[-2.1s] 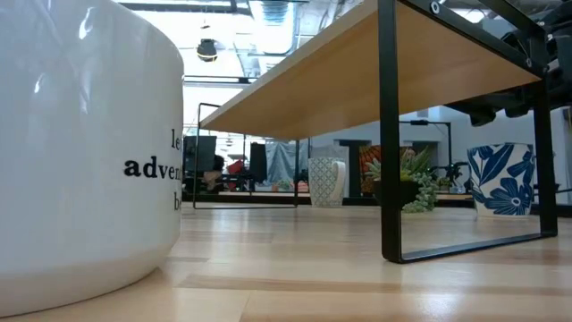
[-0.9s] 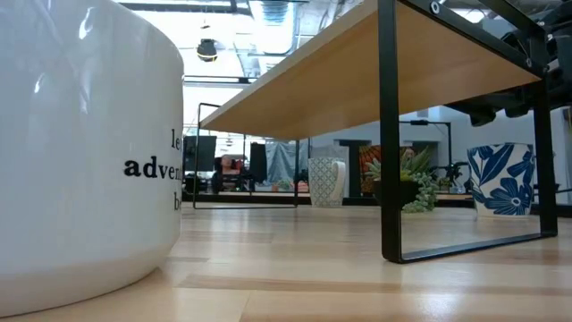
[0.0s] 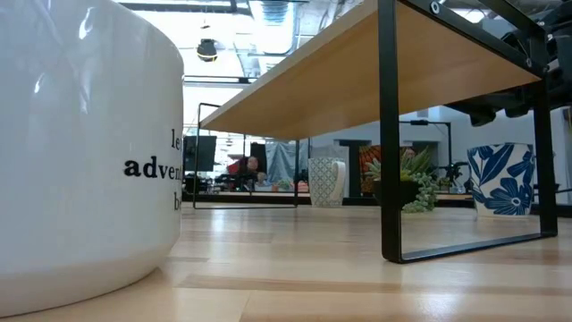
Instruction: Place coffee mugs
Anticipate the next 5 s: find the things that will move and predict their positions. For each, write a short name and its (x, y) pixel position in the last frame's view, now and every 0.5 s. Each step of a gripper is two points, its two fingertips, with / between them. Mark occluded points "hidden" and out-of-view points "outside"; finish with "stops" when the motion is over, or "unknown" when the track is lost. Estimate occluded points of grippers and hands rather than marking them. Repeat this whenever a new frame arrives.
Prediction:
left gripper: outside outside outside outside outside outside outside outside (147, 157)/(160, 157) (152, 133)/(158, 131) (191, 49)/(188, 45)

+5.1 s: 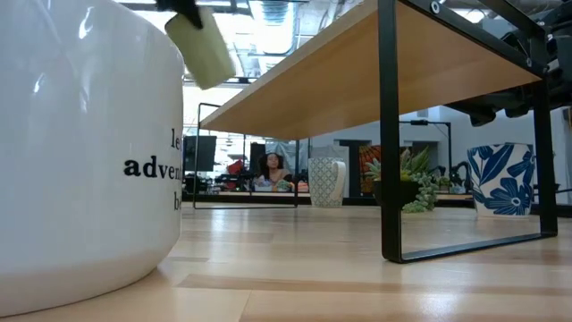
green mug: (199, 49) (212, 57) (224, 65) (236, 72) stops
left gripper: (201, 30)/(196, 26) (212, 39)/(210, 35) (224, 48)/(224, 44) (235, 57)/(239, 54) outside outside outside outside outside outside outside

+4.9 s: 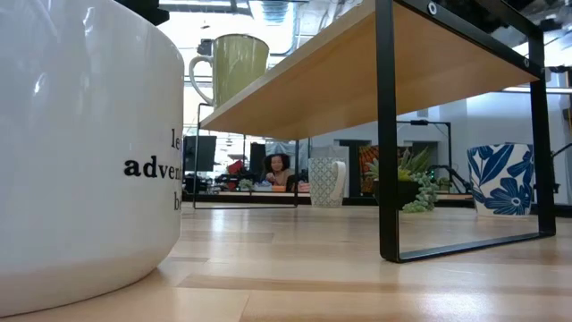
blue floral mug: (502, 180) (502, 180) (502, 180) (502, 180) (435, 131) (368, 83) (320, 61) (310, 70) (304, 72) (296, 75) (305, 79)
right gripper: (456, 72)/(442, 75) (480, 128)/(467, 123) (483, 150)/(475, 145) (486, 172)/(484, 167) (420, 123)/(419, 120) (353, 74)/(355, 74) (307, 51)/(310, 52) (298, 60)/(302, 61) (290, 63)/(294, 63) (290, 62)/(299, 65) (309, 38)/(322, 46)

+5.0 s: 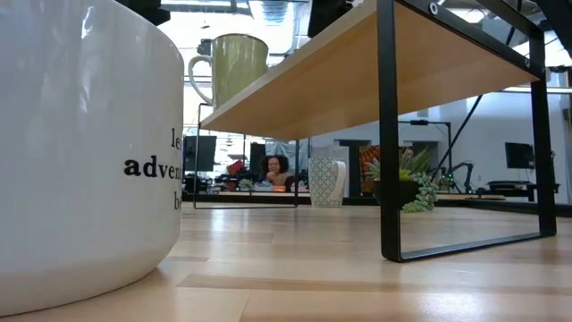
white geometric-patterned mug: (327, 182) (327, 182) (327, 182) (327, 182) (327, 182) (327, 182) (328, 181) (337, 123) hidden (354, 34) (347, 30)
right gripper: (309, 38)/(322, 46) (327, 70)/(340, 74) (344, 103)/(359, 101) (357, 132)/(371, 127) (347, 148)/(358, 149) (338, 164)/(346, 171) (341, 166)/(346, 169) (351, 109)/(356, 112) (375, 43)/(380, 46) (368, 15)/(374, 18) (363, 10)/(368, 13)

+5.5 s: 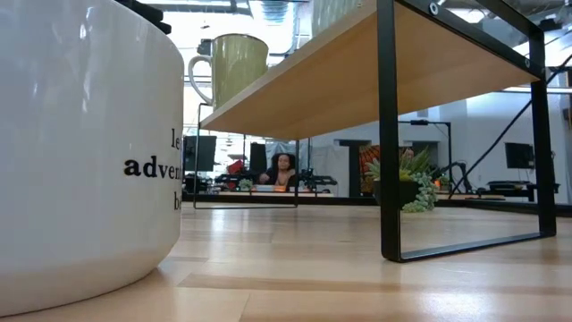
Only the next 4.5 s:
white geometric-patterned mug: (340, 25) (333, 43) (335, 45) (336, 48) stops
right gripper: (357, 4)/(363, 7) (353, 24)/(359, 26) (352, 25)/(367, 27) outside outside outside outside outside outside outside

